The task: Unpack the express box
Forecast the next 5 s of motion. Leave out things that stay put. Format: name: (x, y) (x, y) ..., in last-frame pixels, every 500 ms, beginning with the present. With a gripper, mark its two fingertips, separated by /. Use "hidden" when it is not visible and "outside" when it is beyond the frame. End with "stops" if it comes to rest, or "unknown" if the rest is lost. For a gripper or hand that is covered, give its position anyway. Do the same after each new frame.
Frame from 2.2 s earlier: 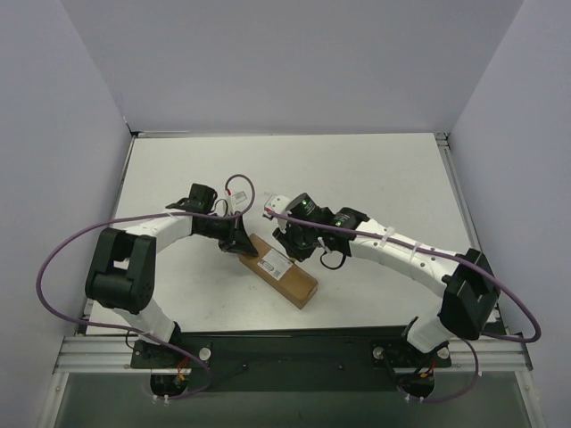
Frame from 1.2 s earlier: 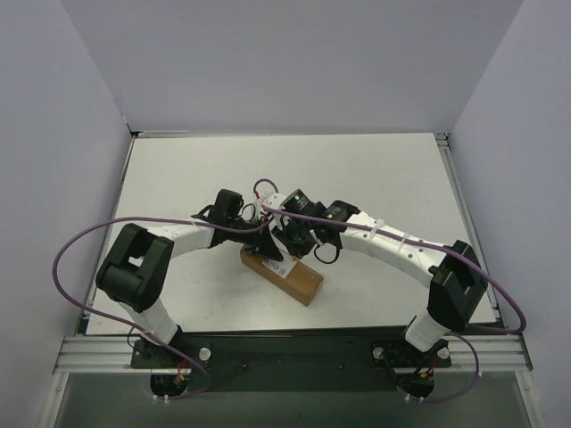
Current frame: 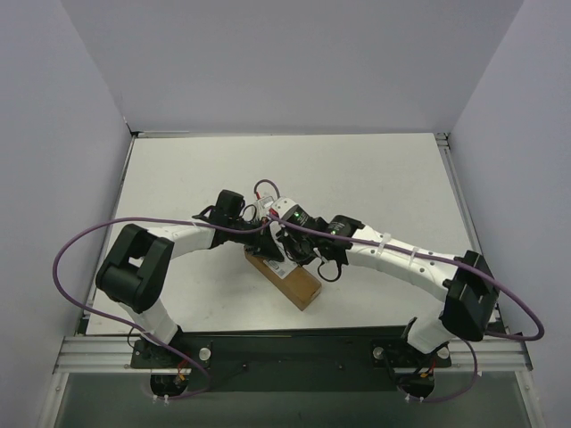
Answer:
yellow utility knife: (298, 259) (312, 268) (318, 272) (320, 274) hidden hidden hidden (332, 231) (321, 224) (320, 235) (326, 224)
robot's left gripper: (283, 258)/(283, 258) (282, 258)/(282, 258) (282, 258)/(282, 258) (283, 253)/(283, 253) (264, 226)/(264, 226) (248, 255)/(248, 255) (259, 213)/(259, 213) (237, 275)/(237, 275) (241, 293)/(241, 293) (245, 294)/(245, 294) (250, 297)/(250, 297)
robot's right gripper: (295, 257)/(300, 253) (303, 262)/(308, 258) (315, 274)/(320, 269) (321, 268)/(326, 263) (330, 247)/(335, 242) (314, 269)/(317, 263) (303, 274)/(305, 268) (335, 219)/(340, 215) (313, 220)/(317, 215) (317, 234)/(320, 230) (324, 217)/(328, 213)

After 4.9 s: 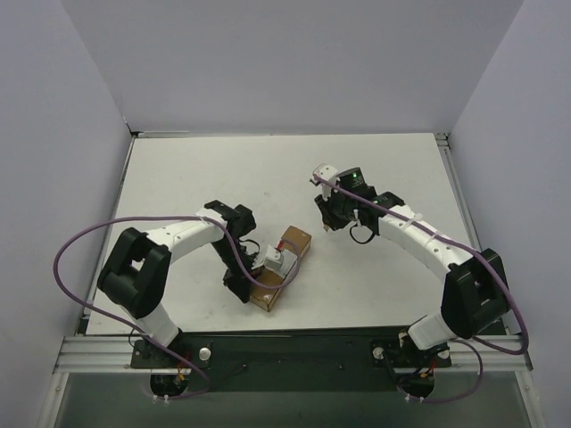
brown cardboard box with white label: (278, 268) (287, 259) (282, 267) stops
yellow utility knife: (327, 225) (323, 220) (331, 239) (331, 227) (329, 231) (327, 255) (334, 252) (331, 242) (308, 247) (299, 262) (294, 262)
robot's left gripper: (247, 301)/(247, 301) (242, 268)/(242, 268) (238, 253)/(238, 253) (254, 259)/(254, 259) (238, 282)/(238, 282) (237, 284)/(237, 284) (237, 248)/(237, 248) (244, 231)/(244, 231) (272, 261)/(272, 261) stops
robot's right gripper: (324, 221)/(329, 217) (320, 216)/(324, 213) (325, 241)/(329, 236) (325, 219)/(327, 213) (325, 225)/(328, 220) (322, 253)/(324, 248) (333, 247)/(336, 242) (327, 222)/(330, 217) (304, 251)/(305, 245) (294, 263)/(294, 257) (292, 261)/(293, 255)

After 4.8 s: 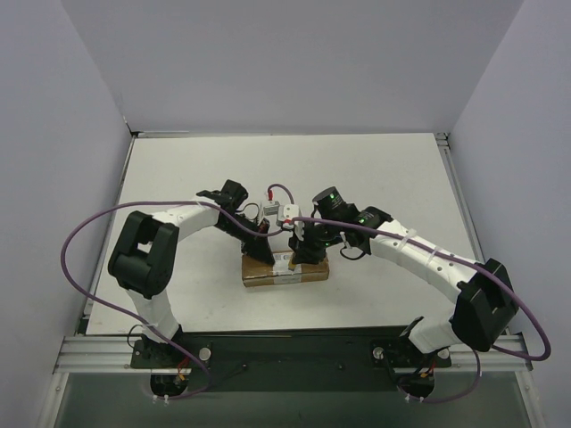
yellow utility knife: (294, 262) (294, 262) (294, 264) (294, 264) (294, 264) (295, 265) (297, 266) (304, 267) (313, 267) (321, 267) (330, 267)
robot's right gripper: (292, 261)/(293, 255) (292, 264)/(292, 258) (291, 268)/(291, 262) (291, 266)/(291, 260) (292, 267)/(292, 261) (293, 268)/(292, 261) (296, 269)/(296, 262) (303, 269)/(302, 262) (312, 269)/(312, 262) (318, 270)/(318, 264) (329, 270)/(329, 263)

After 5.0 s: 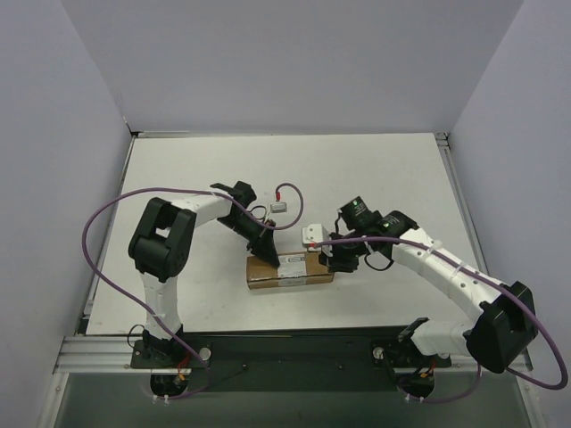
brown cardboard box with white label: (290, 270) (293, 269) (296, 263) (296, 262) (296, 262) (303, 257) (306, 233) (303, 224) (297, 221) (294, 224) (291, 232)
yellow utility knife: (329, 267) (337, 264) (359, 225) (367, 230) (368, 236) (373, 238) (372, 233) (368, 212) (358, 195) (335, 203) (331, 207)
robot's left gripper: (279, 265)/(279, 265) (281, 264)/(281, 264) (287, 249)/(288, 255) (284, 232)/(283, 248) (284, 246)/(282, 267) (289, 244)/(287, 264) (292, 214)/(293, 221) (282, 214)/(286, 215) (274, 189)/(281, 191) (284, 215)/(291, 220) (277, 236)/(285, 238)
robot's right gripper: (329, 270)/(329, 263) (335, 265)/(335, 258) (354, 214)/(359, 211) (371, 224)/(376, 223) (369, 227)/(375, 227) (377, 231)/(383, 230) (374, 229)/(379, 229) (370, 205)/(375, 205) (355, 190)/(361, 189) (331, 204)/(335, 202) (338, 189)/(343, 186)

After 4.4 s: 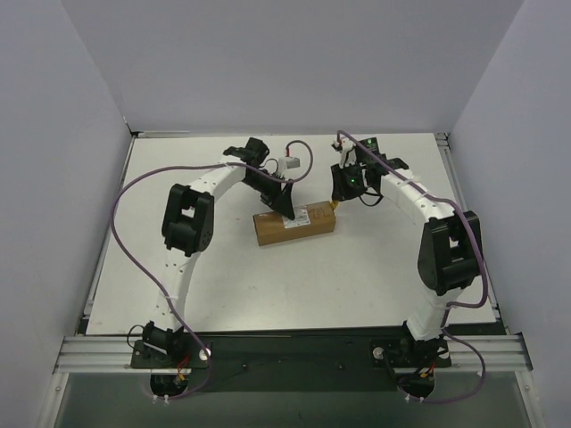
brown cardboard box with white label: (294, 223) (292, 231) (289, 238) (286, 246) (286, 246) (286, 246) (288, 248) (292, 253) stops
yellow utility knife: (335, 202) (331, 206) (327, 210) (323, 214) (323, 213) (322, 215) (325, 220) (334, 237) (345, 232) (349, 223) (336, 210)
robot's left gripper: (286, 212)/(294, 217) (277, 234)/(285, 237) (277, 239)/(286, 240) (278, 238)/(286, 239) (278, 238)/(286, 239) (278, 238)/(286, 239) (279, 238)/(286, 239) (283, 241)/(290, 242) (288, 238)/(295, 240) (252, 203)/(252, 203) (254, 278)/(254, 278)
robot's right gripper: (333, 198)/(338, 197) (340, 199)/(345, 197) (313, 210)/(318, 206) (318, 206)/(323, 202) (317, 206)/(322, 203) (317, 209)/(321, 205) (320, 215)/(324, 212) (331, 235)/(336, 232) (348, 214)/(354, 211) (353, 223)/(358, 220) (332, 206)/(337, 203)

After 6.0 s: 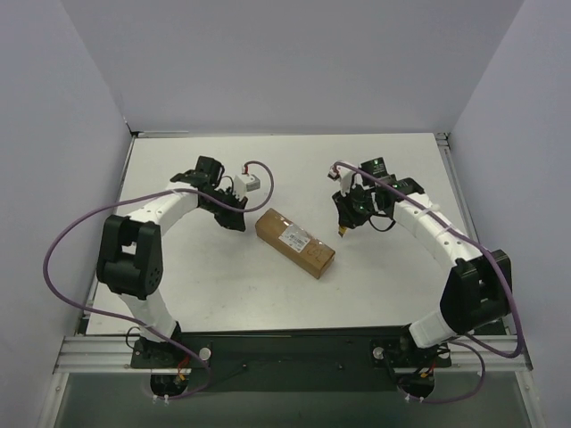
brown cardboard box with white label: (295, 243) (285, 243) (285, 243) (286, 243) (290, 242) (300, 245) (300, 254) stops
yellow utility knife: (343, 229) (304, 258) (352, 188) (320, 182) (325, 219) (359, 217) (361, 208) (342, 217) (337, 224) stops
robot's left gripper: (245, 229)/(245, 229) (272, 211)/(272, 211) (265, 187)/(274, 189) (264, 212)/(274, 213) (286, 214)/(293, 215) (322, 220)/(324, 223) (303, 219)/(309, 223) (314, 226)/(321, 231) (313, 234)/(320, 237) stops
robot's right gripper: (340, 224)/(344, 220) (302, 253)/(304, 247) (348, 186)/(353, 184) (313, 172)/(318, 170) (321, 217)/(326, 215) (368, 212)/(373, 211) (360, 200)/(365, 198) (341, 207)/(347, 204) (335, 221)/(340, 218) stops

